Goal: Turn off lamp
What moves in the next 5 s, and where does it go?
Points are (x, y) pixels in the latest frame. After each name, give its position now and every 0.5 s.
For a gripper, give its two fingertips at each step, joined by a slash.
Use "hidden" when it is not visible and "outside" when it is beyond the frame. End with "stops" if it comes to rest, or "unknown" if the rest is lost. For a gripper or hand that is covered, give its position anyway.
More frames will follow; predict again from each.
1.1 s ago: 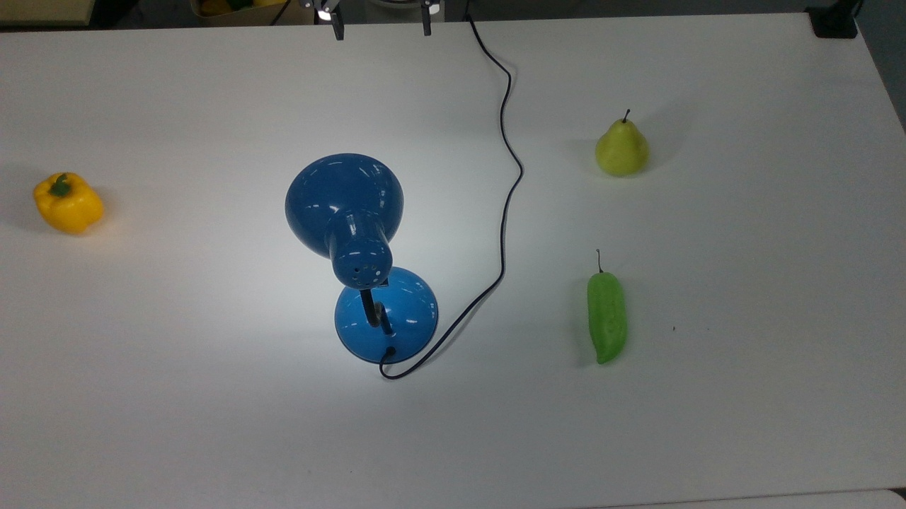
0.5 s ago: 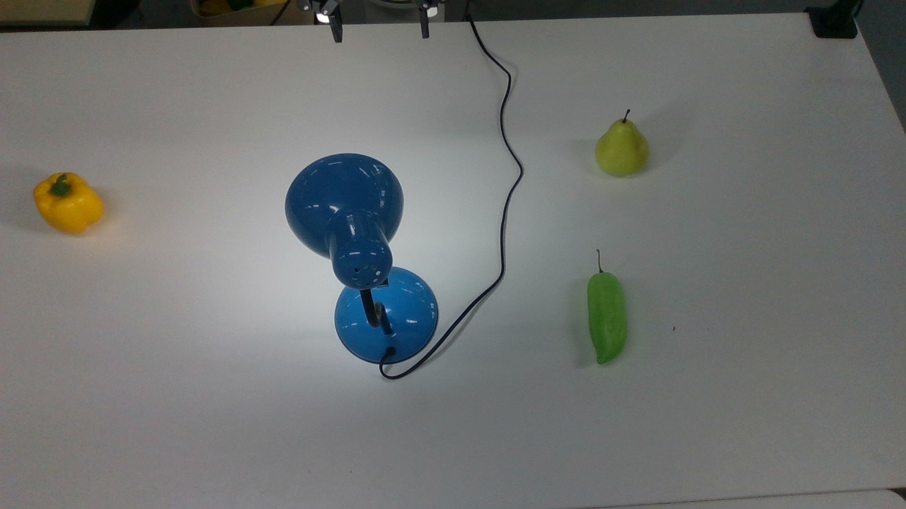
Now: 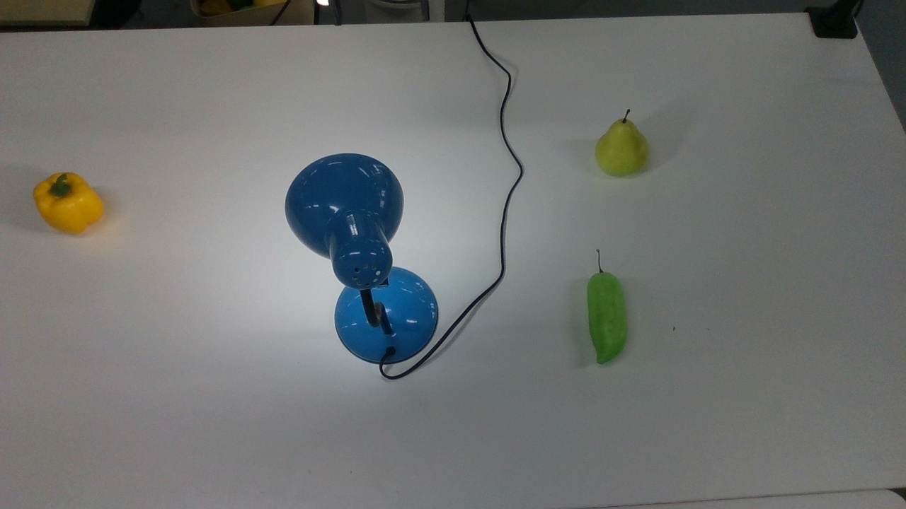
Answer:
black two-finger gripper: (338, 25)/(426, 21) (354, 28)/(417, 25) (379, 31)/(400, 30) (390, 48)/(397, 48) (393, 80)/(400, 80) (398, 133)/(405, 133) (396, 199)/(403, 199) (385, 242)/(392, 242) (368, 266)/(375, 266) (366, 274)/(373, 274) (368, 276)/(375, 276)

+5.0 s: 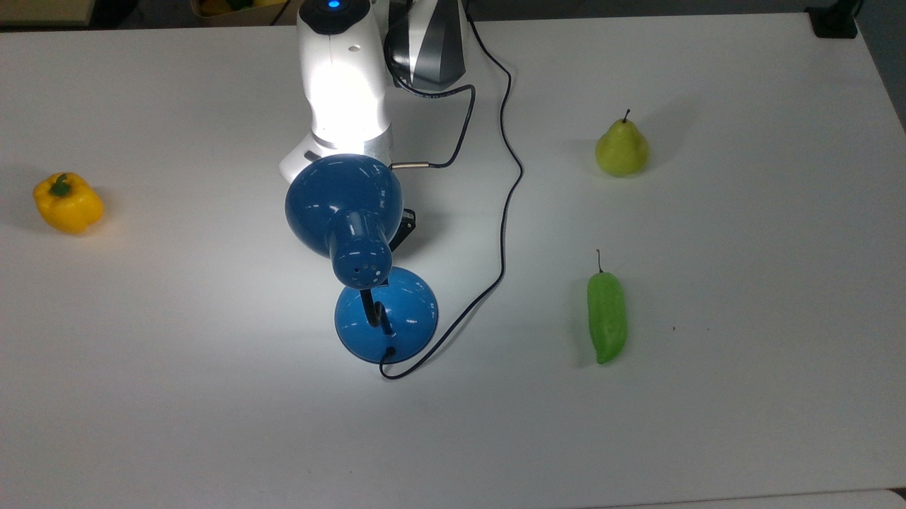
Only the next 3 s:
black two-finger gripper: (368, 276)/(375, 276) (371, 283)/(378, 283) (371, 283)/(378, 283) (370, 277)/(377, 277) (367, 238)/(378, 237) (365, 151)/(388, 150) outside

